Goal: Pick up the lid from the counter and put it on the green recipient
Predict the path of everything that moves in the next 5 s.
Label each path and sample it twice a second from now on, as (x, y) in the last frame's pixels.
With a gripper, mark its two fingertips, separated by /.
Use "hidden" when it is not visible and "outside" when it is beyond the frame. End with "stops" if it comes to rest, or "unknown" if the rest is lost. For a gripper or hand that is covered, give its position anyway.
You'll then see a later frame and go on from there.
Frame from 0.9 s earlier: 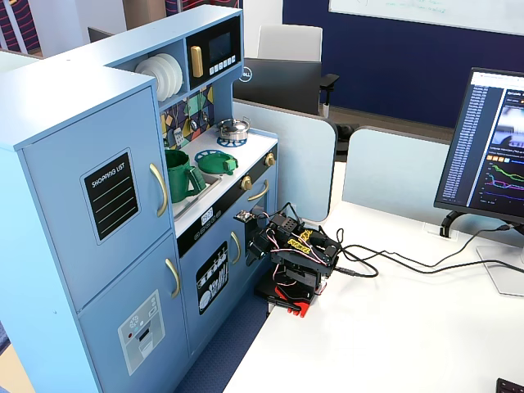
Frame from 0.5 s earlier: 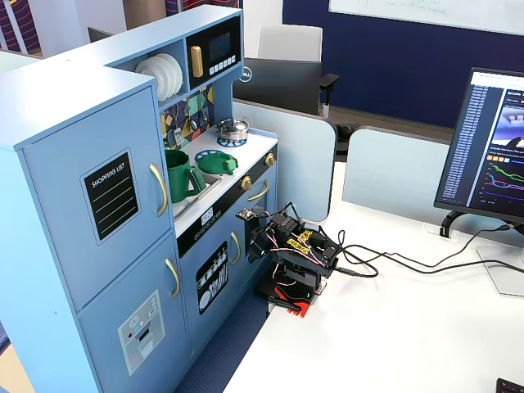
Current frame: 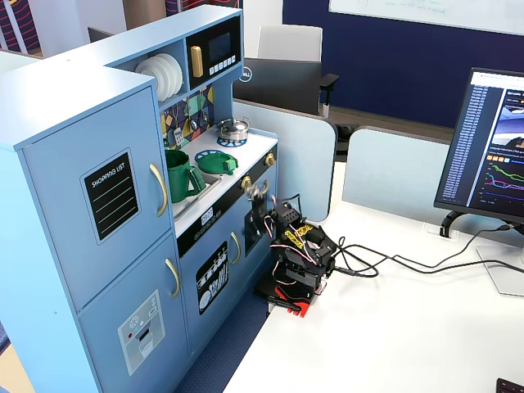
green lid: (217, 163) (217, 163) (217, 163) (217, 163) (207, 157) (191, 147) (178, 143) (174, 149) (174, 154) stops
black robot gripper: (246, 248)/(249, 245) (227, 173)/(230, 171) (225, 170)/(230, 168) (223, 167)/(231, 164) (214, 160)/(222, 156) (199, 150)/(208, 145) (188, 147)/(196, 140) (183, 151)/(191, 145) (182, 156)/(190, 149) stops

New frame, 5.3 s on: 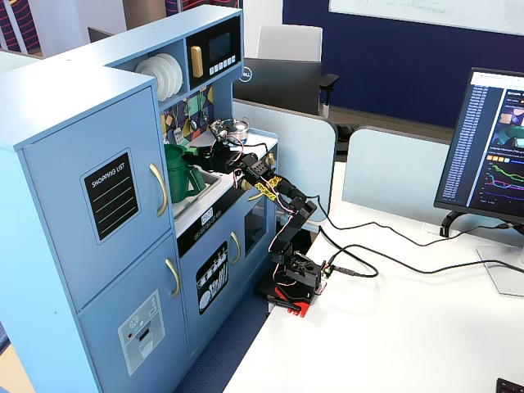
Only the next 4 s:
black robot gripper: (182, 157)/(191, 151) (179, 157)/(189, 149) (180, 157)/(193, 147) (182, 157)/(197, 145) (193, 175)/(207, 164) (218, 220)/(227, 214) (243, 265)/(246, 264) stops

